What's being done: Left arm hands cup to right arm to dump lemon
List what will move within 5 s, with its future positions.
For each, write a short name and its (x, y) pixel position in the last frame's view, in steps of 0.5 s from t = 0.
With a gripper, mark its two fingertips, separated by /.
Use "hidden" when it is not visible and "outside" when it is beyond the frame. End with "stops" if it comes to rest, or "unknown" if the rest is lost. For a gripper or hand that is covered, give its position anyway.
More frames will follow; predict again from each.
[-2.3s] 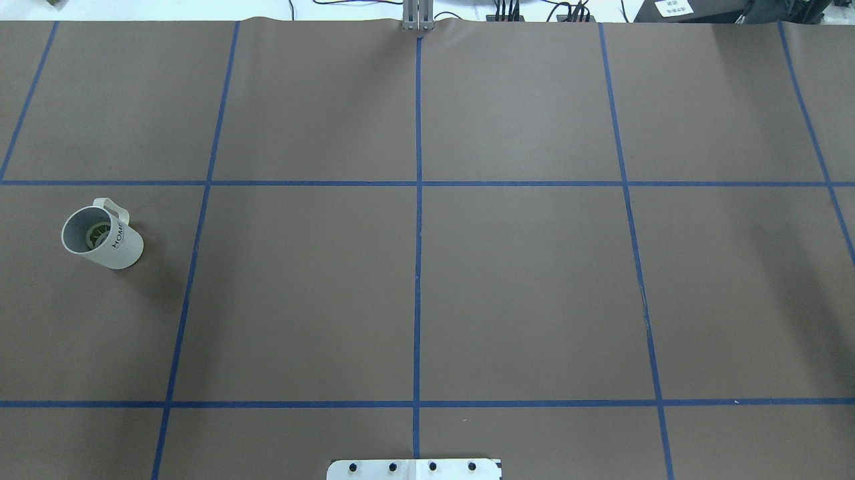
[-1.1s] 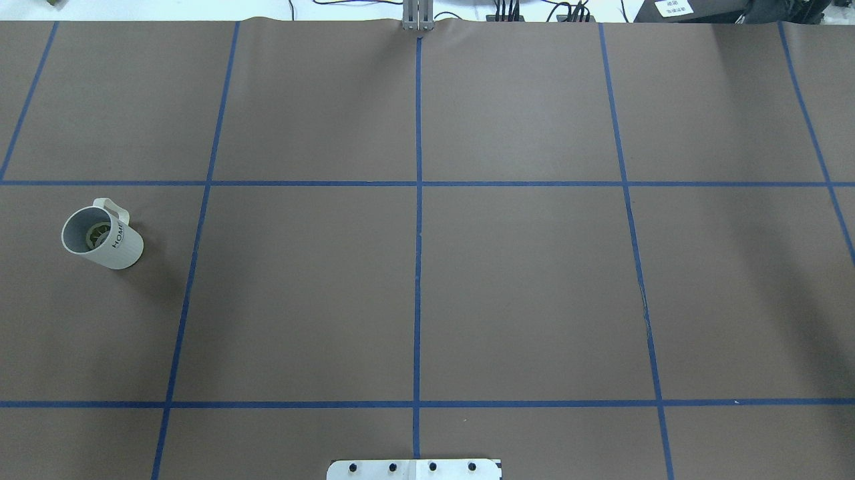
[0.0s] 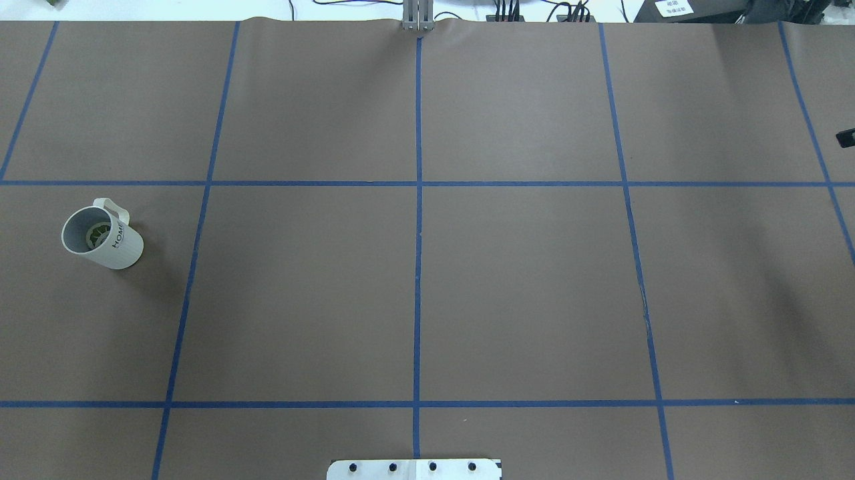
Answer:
white mug: (103, 235) (103, 235) (103, 235) (103, 235) (103, 235) (106, 237) (146, 200) (190, 157) (242, 124) (298, 96) (351, 77)
robot's left gripper: outside outside (15, 216)/(67, 219) (37, 232)/(86, 236) (57, 236)/(80, 238) (72, 234)/(74, 234) (91, 218)/(93, 218) (147, 165)/(149, 164) (215, 120)/(216, 119) (279, 94)/(280, 92) (316, 93)/(318, 91)
robot's right gripper: (842, 140)/outside (772, 155)/(814, 129) (766, 156)/(807, 129) (765, 156)/(807, 129) (765, 155)/(806, 129) (765, 155)/(806, 129) (745, 131)/(785, 101) (698, 108)/(734, 73) (620, 115)/(655, 76) (514, 130)/(554, 89) (440, 154)/(484, 112)

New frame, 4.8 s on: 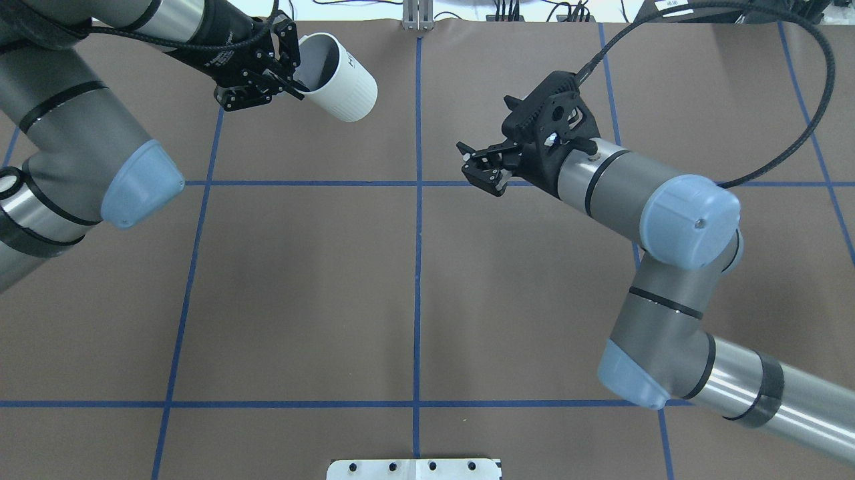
white mug: (335, 77) (372, 77) (390, 88) (404, 103) (416, 113) (425, 116) (432, 119) (434, 122) (436, 125) stops
robot's left gripper: (304, 93)/(305, 91) (341, 91)/(343, 89) (356, 103)/(358, 101) (369, 120)/(371, 118) (382, 129)/(384, 127) (390, 131)/(392, 129) (397, 136)/(399, 134) (400, 138)/(401, 136) (402, 140)/(404, 138) (407, 149)/(409, 147) (405, 151)/(407, 149)
robot's right gripper: (459, 147)/(501, 105) (416, 158)/(460, 117) (411, 155)/(455, 112) (411, 149)/(456, 105) (412, 148)/(456, 105) (412, 149)/(456, 105) stops

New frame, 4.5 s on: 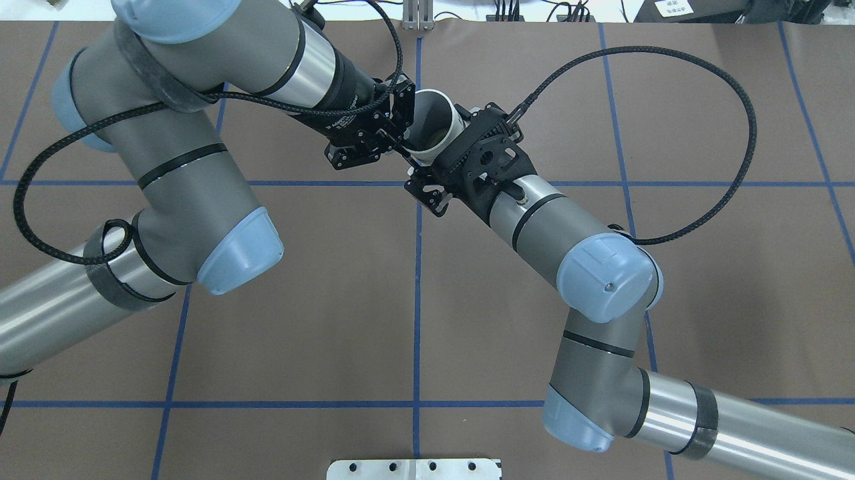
white mug: (438, 129) (437, 130) (435, 131) (440, 123) (453, 102) (502, 74) (619, 64) (736, 100) hidden hidden hidden
lemon slice: hidden hidden hidden (443, 132) (457, 114) hidden hidden hidden hidden hidden hidden
robot's left gripper: (407, 149)/(409, 147) (405, 151)/(407, 149) (401, 157)/(412, 146) (362, 164)/(412, 119) (261, 144)/(311, 107) (131, 147)/(183, 129) outside/(54, 151) outside/(17, 155) outside stops
robot's right gripper: (408, 155)/(453, 112) (408, 154)/(453, 111) (407, 154)/(451, 113) (408, 155)/(451, 114) (426, 125)/(474, 91) (476, 88)/(526, 64) (578, 81)/(625, 60) (693, 106)/(741, 91) (813, 135)/outside outside outside

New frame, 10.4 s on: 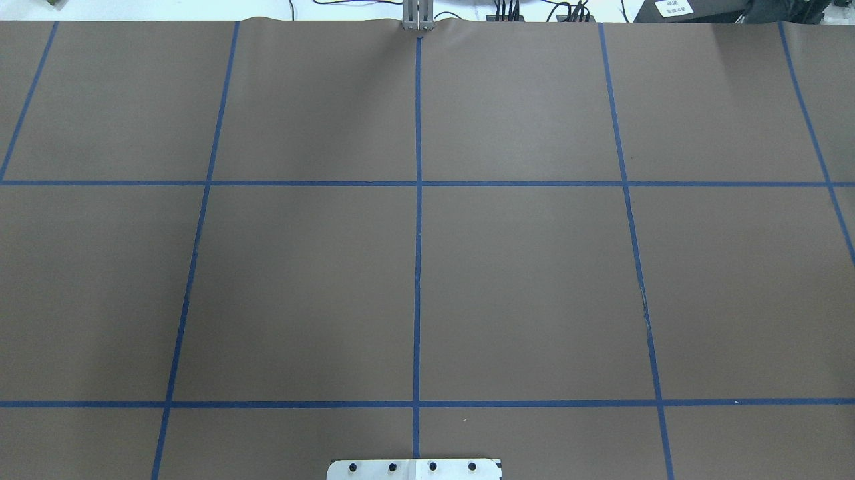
white mug: hidden hidden hidden hidden hidden hidden hidden hidden (842, 92) (735, 91) (614, 87)
robot's left gripper: outside outside outside outside outside outside outside outside outside outside/(6, 114) (23, 92)/(81, 92)
robot's right gripper: outside outside outside outside outside outside outside outside (846, 90)/outside (702, 105)/(733, 83) (580, 103)/(613, 77)

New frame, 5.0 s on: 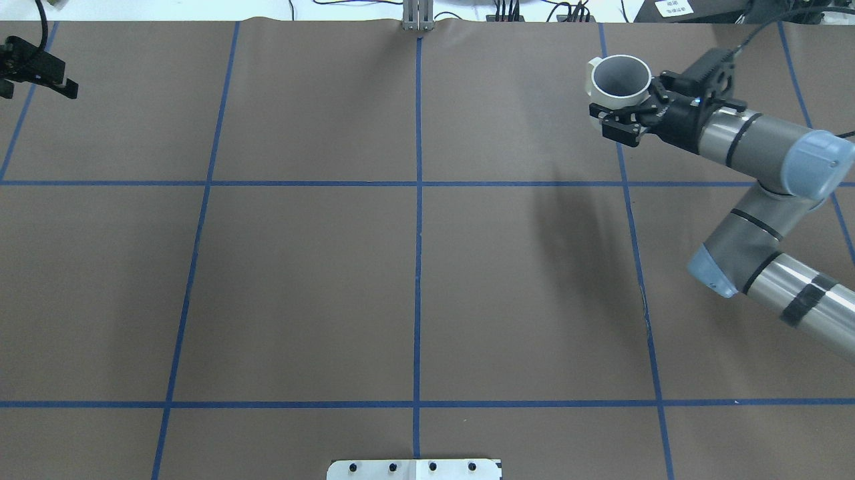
white mug: (619, 88) (549, 67) (480, 46) (436, 51) (413, 66) (406, 76) (403, 84) stops
robot's left gripper: (18, 92)/(77, 93) (122, 93)/(179, 86) (221, 85)/(277, 65) (263, 78)/(317, 50) (291, 72)/(340, 35) (307, 69)/(350, 26) (328, 79)/(372, 39) (343, 92)/(387, 58) (358, 113)/(398, 85) (371, 113)/(393, 98) (371, 112)/(390, 99)
robot's right gripper: (586, 105)/(619, 78) (508, 72)/(544, 45) (449, 58)/(488, 32) (413, 76)/(454, 47) (391, 90)/(433, 60) (385, 98)/(430, 71) (383, 103)/(428, 76) stops

